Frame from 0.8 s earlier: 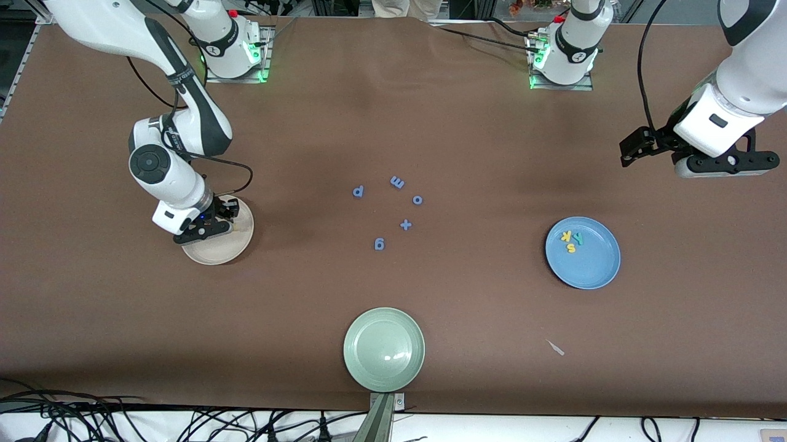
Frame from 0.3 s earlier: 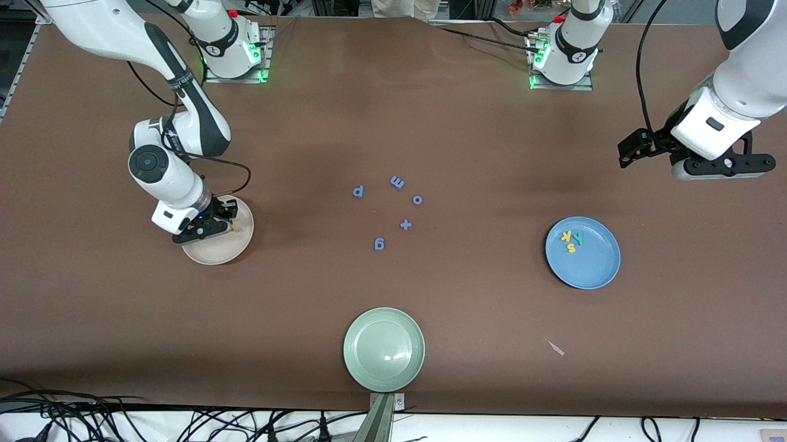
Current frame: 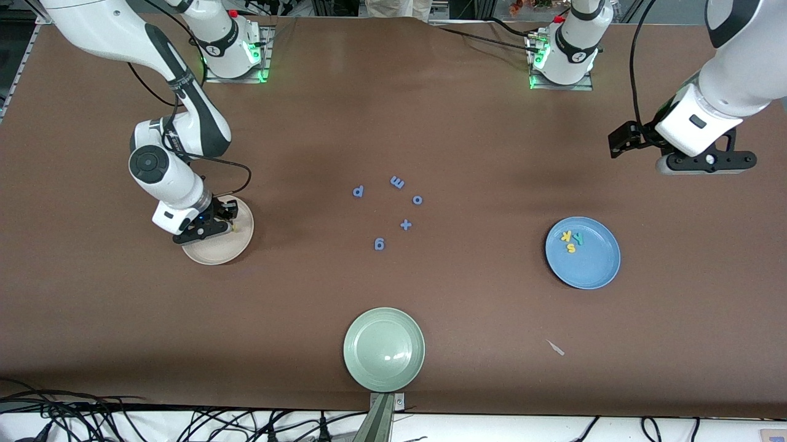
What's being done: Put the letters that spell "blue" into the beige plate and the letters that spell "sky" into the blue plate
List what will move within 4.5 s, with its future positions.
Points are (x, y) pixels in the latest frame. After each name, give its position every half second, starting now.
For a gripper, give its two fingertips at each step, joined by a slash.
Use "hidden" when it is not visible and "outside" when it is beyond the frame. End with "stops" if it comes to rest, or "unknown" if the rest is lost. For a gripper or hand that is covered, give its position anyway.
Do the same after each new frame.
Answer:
robot's left gripper: (613, 153)/(659, 152) (584, 156)/(628, 158) (587, 157)/(633, 160) (603, 163)/(650, 165) (606, 164)/(654, 167) (608, 161)/(656, 165) (609, 161)/(658, 165) (609, 159)/(657, 163) (610, 159)/(659, 162) (622, 159)/(671, 161)
robot's right gripper: (218, 226)/(230, 223) (211, 227)/(234, 221) (208, 228)/(232, 222) (199, 226)/(225, 220) (193, 222)/(219, 216) (180, 209)/(208, 203) (152, 176)/(188, 170) (104, 144)/(153, 137) (93, 138)/(143, 132) (98, 138)/(147, 131)

